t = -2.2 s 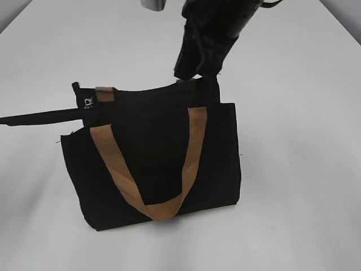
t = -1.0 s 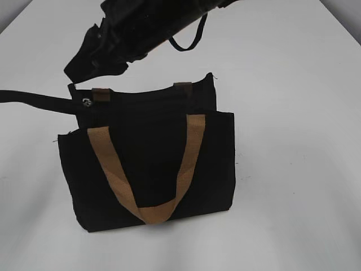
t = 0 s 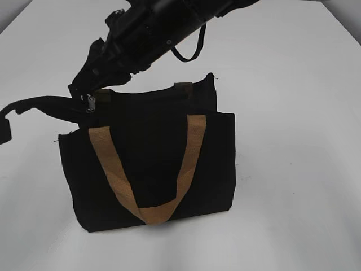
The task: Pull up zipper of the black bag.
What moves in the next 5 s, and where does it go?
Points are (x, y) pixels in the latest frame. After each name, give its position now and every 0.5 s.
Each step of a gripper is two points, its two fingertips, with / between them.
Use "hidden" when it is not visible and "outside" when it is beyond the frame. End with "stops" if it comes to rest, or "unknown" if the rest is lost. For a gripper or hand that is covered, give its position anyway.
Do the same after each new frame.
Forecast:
black tote bag with tan handles: (148, 153) (148, 153) (148, 153) (148, 153) (149, 154) (158, 153) (162, 150) (159, 146) (160, 149) (156, 153) (156, 153)
robot's left gripper: (2, 125)/(3, 126) (3, 124)/(4, 124) (4, 121)/(6, 121) (4, 121)/(6, 121) (4, 121)/(6, 121) outside (7, 122)/(8, 123) (5, 117)/(7, 118) outside (1, 100)/(3, 100) outside
robot's right gripper: (79, 84)/(89, 78) (84, 91)/(93, 84) (88, 99)/(94, 94) (78, 79)/(87, 72) (84, 103)/(92, 96) (102, 88)/(102, 88) (101, 70)/(101, 70) (147, 73)/(147, 73) (190, 71)/(190, 71) (243, 39)/(243, 39) (143, 75)/(158, 69)

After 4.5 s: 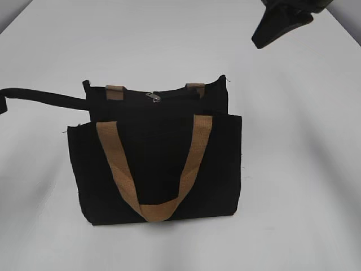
black tote bag with tan handles: (156, 153) (156, 153) (155, 154) (156, 154) (158, 153) (166, 144) (180, 142) (185, 144) stops
robot's left gripper: (1, 101)/(3, 101) outside outside outside outside outside (6, 97)/(10, 97) (1, 110)/(26, 112) outside outside outside
robot's right gripper: (248, 40)/(248, 40) (143, 73)/(158, 67) (145, 94)/(156, 89) (146, 91)/(159, 85) (150, 91)/(151, 91) (221, 66)/(221, 66) (274, 60)/(279, 59) (337, 81)/(360, 77) outside outside outside

